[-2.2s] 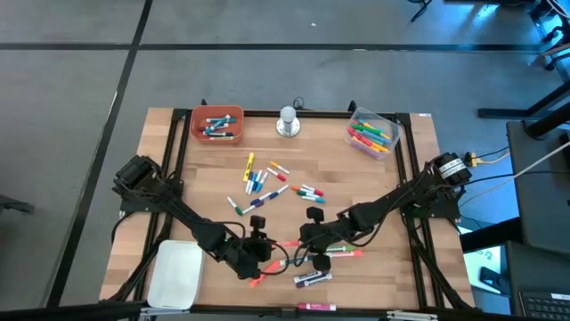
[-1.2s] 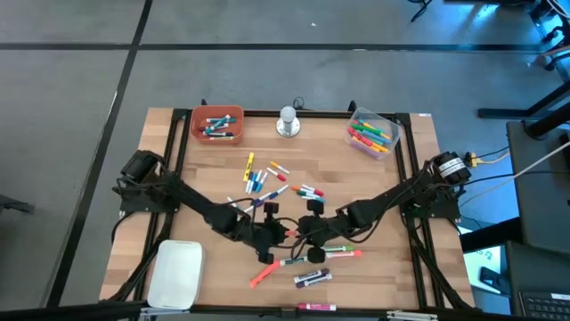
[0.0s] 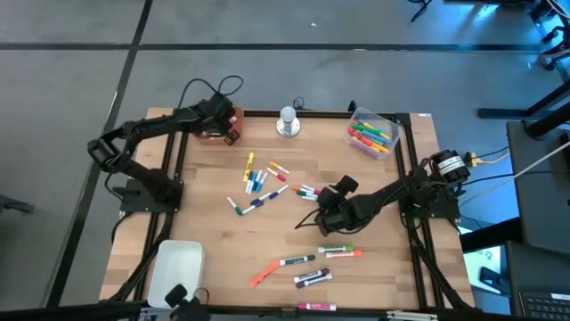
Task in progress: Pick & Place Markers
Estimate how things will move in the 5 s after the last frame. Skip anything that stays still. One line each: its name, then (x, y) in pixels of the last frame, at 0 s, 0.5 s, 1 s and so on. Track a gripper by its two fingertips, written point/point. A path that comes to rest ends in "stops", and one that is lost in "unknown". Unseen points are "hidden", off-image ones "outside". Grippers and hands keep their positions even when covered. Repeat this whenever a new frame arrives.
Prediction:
pink-capped marker: (223, 122) (216, 132) stops
orange highlighter: (265, 274) (265, 274) (265, 274) (265, 274) (263, 273) (261, 263) (275, 227) (284, 208) (285, 216) (280, 238) (270, 255)
robot's left gripper: (226, 122)/(229, 125) (219, 122)/(226, 128) (264, 182)/(265, 190) (264, 261)/(264, 273) (266, 261)/(268, 275) (259, 259)/(259, 263) (273, 217)/(274, 220) (298, 207)/(298, 211) (298, 213)/(298, 221) (279, 195)/(280, 209) (255, 189)/(261, 203)
robot's right gripper: (321, 197)/(329, 185) (319, 197)/(328, 185) (322, 204)/(329, 191) (320, 207)/(328, 194) (318, 209)/(325, 196) (318, 209)/(325, 196) (332, 197)/(341, 184) (329, 206)/(336, 193) (310, 213)/(314, 199) (287, 230)/(287, 216) (280, 244)/(279, 229)

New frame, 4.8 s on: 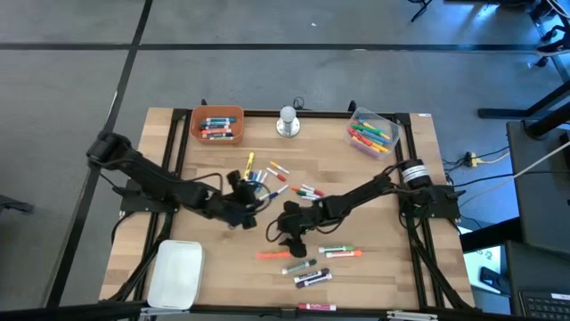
orange highlighter: (273, 255) (265, 256) (283, 232) (301, 207) (328, 175) (369, 130) (363, 136) stops
light green marker: (336, 249) (336, 249) (336, 249) (336, 249) (336, 249) (336, 249) (336, 249) (336, 249) (336, 249) (335, 244) (328, 234)
robot's left gripper: (260, 187)/(264, 200) (252, 192)/(257, 206) (247, 192)/(253, 204) (243, 190)/(250, 202) (247, 194)/(253, 206) (250, 190)/(257, 202) (253, 190)/(259, 202) (271, 202)/(275, 214) (279, 206)/(282, 219) (285, 206)/(287, 219) (287, 204)/(288, 217)
robot's right gripper: (280, 247)/(279, 232) (278, 250)/(274, 234) (279, 258)/(274, 247) (304, 233)/(303, 229) (351, 160)/(353, 157) (374, 141)/(376, 139) (378, 139)/(387, 132) (352, 160)/(359, 153) (348, 236)/(349, 227) (345, 250)/(345, 242) (337, 232)/(337, 229)

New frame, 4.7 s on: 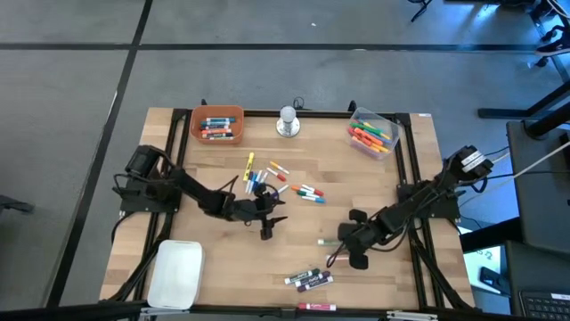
light green marker: (335, 242) (324, 229) (313, 216) (302, 203) hidden hidden hidden hidden hidden hidden hidden
robot's left gripper: (286, 204)/(288, 217) (290, 203)/(291, 216) (298, 190)/(299, 204) (299, 198)/(299, 201) (251, 133)/(253, 136) (223, 114)/(225, 116) (224, 120)/(225, 123) (220, 120)/(221, 123) (222, 111)/(228, 123) (272, 163)/(276, 176) (293, 199)/(294, 214)
robot's right gripper: (345, 246)/(345, 240) (326, 225)/(327, 221) (304, 207)/(305, 204) (303, 206)/(305, 202) (309, 198)/(315, 188) (311, 201)/(317, 191) (311, 200)/(317, 191) (311, 199)/(317, 189) (315, 211)/(319, 201) (348, 247)/(350, 237) (348, 257)/(349, 246)

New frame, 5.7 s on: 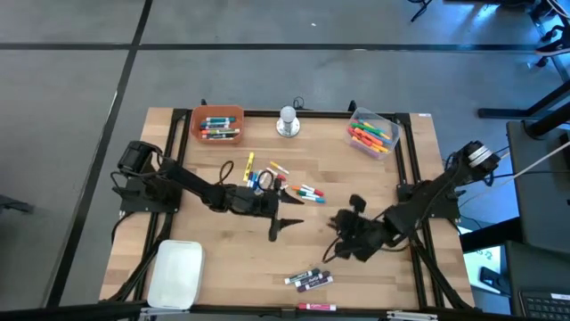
orange-capped marker: (344, 254) (331, 228) (319, 202) (329, 226) (339, 249) (339, 278) (336, 283) (334, 281) (326, 253) (318, 224) (311, 201)
dark green marker: (302, 276) (302, 276) (302, 276) (302, 276) (302, 276) (302, 276) (303, 278) (304, 280) (301, 273) (299, 265) (297, 260)
purple marker: (313, 279) (313, 279) (313, 279) (313, 279) (313, 279) (313, 283) (314, 291) (313, 288) (313, 283) (312, 278) (311, 274)
dark purple marker: (315, 284) (315, 284) (315, 284) (315, 284) (315, 284) (316, 289) (318, 296) (322, 293) (323, 290) (323, 287) (323, 284)
robot's left gripper: (305, 204)/(304, 220) (307, 196)/(305, 211) (311, 195)/(309, 203) (310, 193)/(310, 196) (309, 196)/(309, 196) (298, 199)/(298, 204) (297, 195)/(298, 202) (297, 194)/(297, 201) (297, 194)/(297, 202) (290, 195)/(289, 204) (298, 198)/(296, 213)
robot's right gripper: (328, 224)/(329, 220) (318, 218)/(318, 214) (310, 205)/(311, 201) (309, 204)/(309, 199) (311, 194)/(312, 193) (337, 253)/(336, 246) (337, 289)/(334, 276) (340, 280)/(338, 264) (335, 247)/(335, 244) (313, 210)/(314, 207) (311, 208)/(312, 205)

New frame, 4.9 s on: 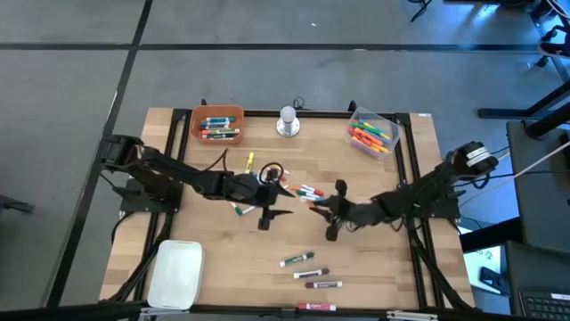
orange-capped marker: (312, 202) (308, 199) (304, 196) hidden hidden hidden (219, 119) stops
robot's left gripper: (295, 197)/(293, 211) (315, 198)/(313, 213) (318, 203)/(317, 206) (255, 142)/(256, 145) (218, 113)/(220, 116) (227, 127)/(230, 133) (282, 218)/(283, 224) (301, 253)/(300, 264) (302, 256)/(301, 267) (304, 255)/(303, 267) (298, 259)/(297, 271)
robot's right gripper: (310, 208)/(311, 205) (312, 210)/(312, 206) (313, 210)/(313, 206) (318, 200)/(325, 186) (315, 202)/(321, 189) (315, 208)/(319, 195) stops

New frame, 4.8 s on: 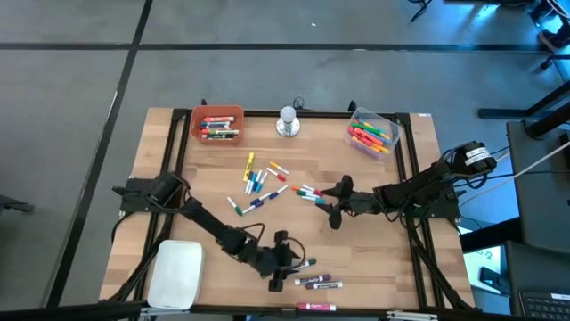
dark green marker: (299, 266) (297, 261) (283, 227) (265, 187) hidden (212, 125) stops
purple marker: (312, 279) (312, 279) (312, 279) (312, 279) (312, 279) (312, 279) (312, 279) (310, 275) (307, 266) (303, 256) (300, 240)
robot's left gripper: (301, 259)/(300, 271) (294, 259)/(294, 267) (286, 224)/(286, 228) (242, 148)/(243, 151) (219, 128)/(221, 130) (212, 129)/(217, 132) (242, 148)/(246, 153) (261, 198)/(263, 205) (270, 212)/(272, 220) (279, 218)/(281, 225) (296, 229)/(297, 238)
robot's right gripper: (316, 205)/(321, 193) (317, 214)/(321, 201) (320, 219)/(324, 206) (325, 209)/(331, 197) (325, 210)/(330, 198) (327, 228)/(331, 216) (330, 264)/(324, 249) (330, 281)/(322, 266) (325, 282)/(318, 268) (316, 258)/(314, 253) (308, 235)/(308, 231)

